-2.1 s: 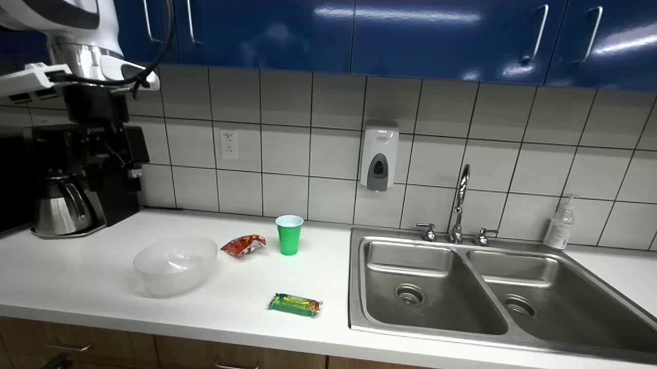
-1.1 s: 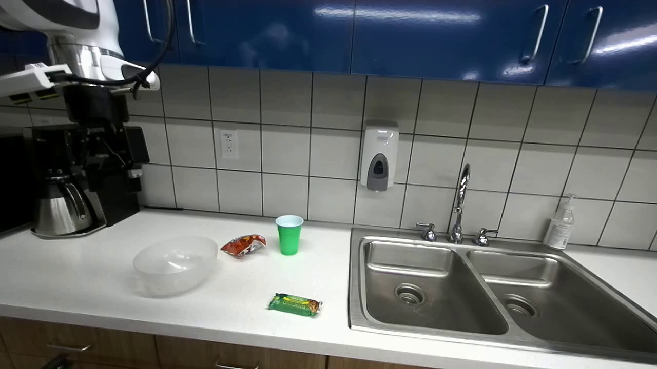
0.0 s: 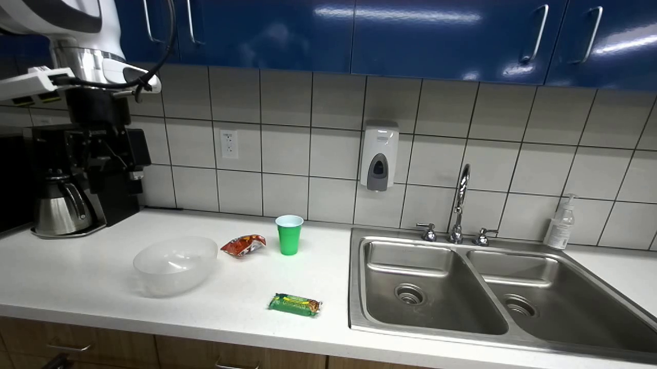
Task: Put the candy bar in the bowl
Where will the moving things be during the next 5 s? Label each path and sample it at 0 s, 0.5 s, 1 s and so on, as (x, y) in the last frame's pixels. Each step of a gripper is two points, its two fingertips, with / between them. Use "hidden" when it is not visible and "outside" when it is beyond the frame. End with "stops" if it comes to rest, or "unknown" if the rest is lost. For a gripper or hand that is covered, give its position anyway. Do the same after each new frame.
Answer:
gripper: (138, 193)/(100, 193) (146, 198)/(109, 199) (176, 215)/(136, 219) (226, 224)/(181, 228) (275, 225)/(230, 233) (301, 233)/(264, 242) (315, 244)/(284, 256) (322, 255)/(296, 269) (321, 266)/(298, 283) (324, 280)/(305, 299) (326, 285)/(313, 307)

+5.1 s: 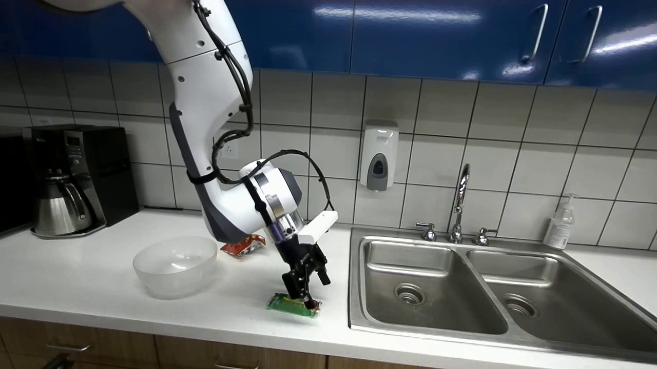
green candy bar: (295, 304) (295, 304) (295, 304) (296, 303) (300, 299) (305, 296) (303, 284) (282, 265) (248, 248) (225, 241) (207, 237)
gripper: (325, 285)/(313, 308) (317, 285)/(307, 309) (307, 289)/(296, 312) (304, 296)/(295, 311) (304, 298)/(298, 308) (311, 297)/(304, 307) (311, 286)/(303, 297) (289, 265)/(280, 275) (257, 246)/(247, 256) (231, 241)/(220, 251) (214, 236)/(204, 246)

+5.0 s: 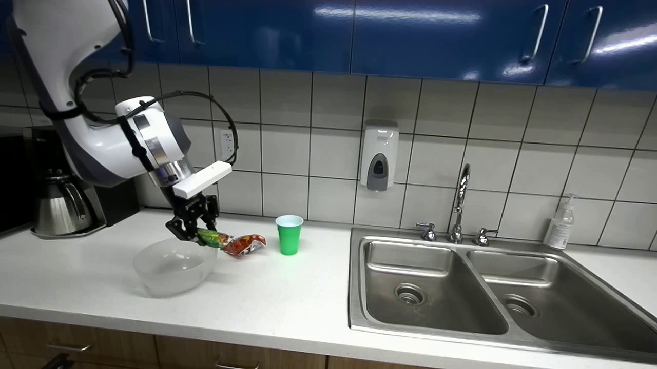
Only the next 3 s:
green candy bar: (207, 237) (194, 238) (191, 245) (188, 257) (185, 268) stops
gripper: (214, 236)/(204, 246) (200, 238)/(190, 247) (197, 245)/(187, 254) (199, 250)/(188, 259) (205, 241)/(182, 258) (202, 236)/(170, 250) (192, 237)/(150, 246)

